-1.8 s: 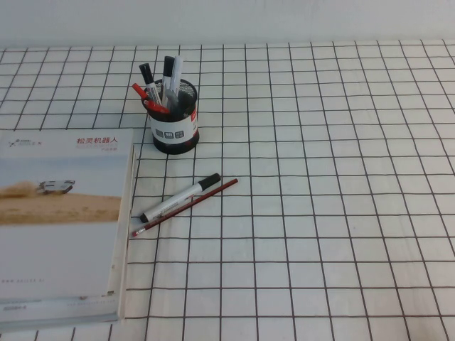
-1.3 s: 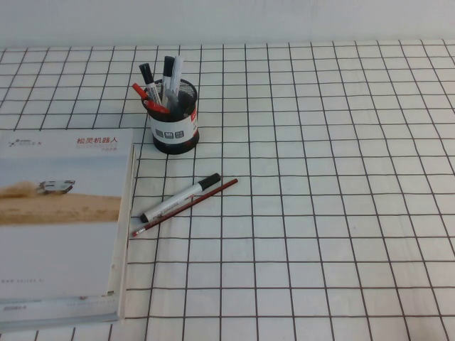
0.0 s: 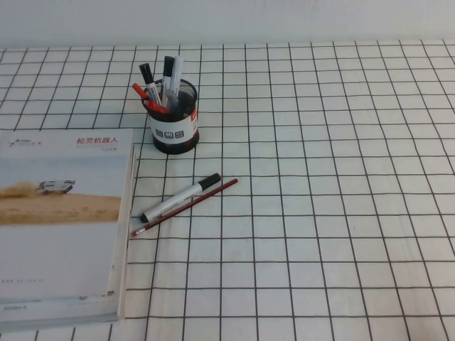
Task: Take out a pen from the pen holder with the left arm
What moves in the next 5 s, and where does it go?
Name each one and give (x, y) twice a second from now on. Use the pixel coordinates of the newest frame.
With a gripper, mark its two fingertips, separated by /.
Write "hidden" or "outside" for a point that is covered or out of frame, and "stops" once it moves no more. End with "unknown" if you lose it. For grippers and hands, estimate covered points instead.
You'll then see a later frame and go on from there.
black robot gripper: outside outside outside outside (78, 94)/(86, 95) (123, 106)/(134, 106) (124, 113)/(157, 110) (122, 96)/(155, 89) (134, 92)/(162, 85) (132, 93)/(159, 85) (136, 94)/(163, 87)

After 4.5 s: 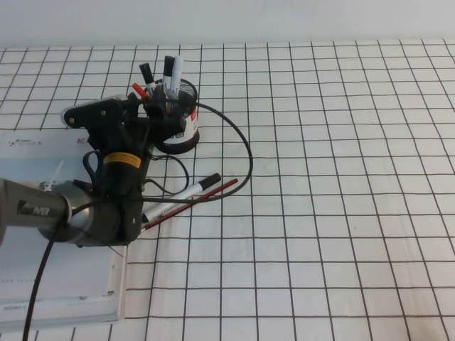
red ballpoint pen: (164, 115) (165, 115) (166, 114) hidden hidden hidden (166, 114) (168, 100) (170, 85) (168, 93) (156, 129)
black robot gripper: (132, 93)/(159, 85) (136, 94)/(163, 87) (139, 95)/(166, 90) (142, 92)/(168, 87) (144, 90)/(170, 86) (148, 91)/(168, 88) (152, 91)/(166, 90) (149, 74)/(163, 73) (146, 50)/(160, 50) (150, 51)/(163, 52) (152, 82)/(163, 84)

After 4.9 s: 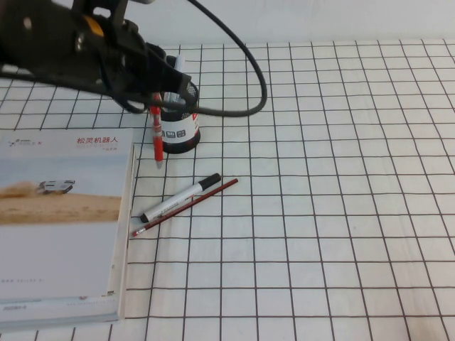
red ballpoint pen: (156, 119) (153, 168) (157, 188) (165, 189) (172, 193) stops
black robot gripper: (150, 71)/(161, 72) (161, 127)/(173, 132) (173, 155)/(185, 162) (188, 165)/(198, 172) (196, 169)/(204, 180) (194, 166)/(206, 183) (169, 121)/(185, 135) (144, 76)/(164, 88) (93, 156)/(106, 163) (53, 225)/(65, 231) outside

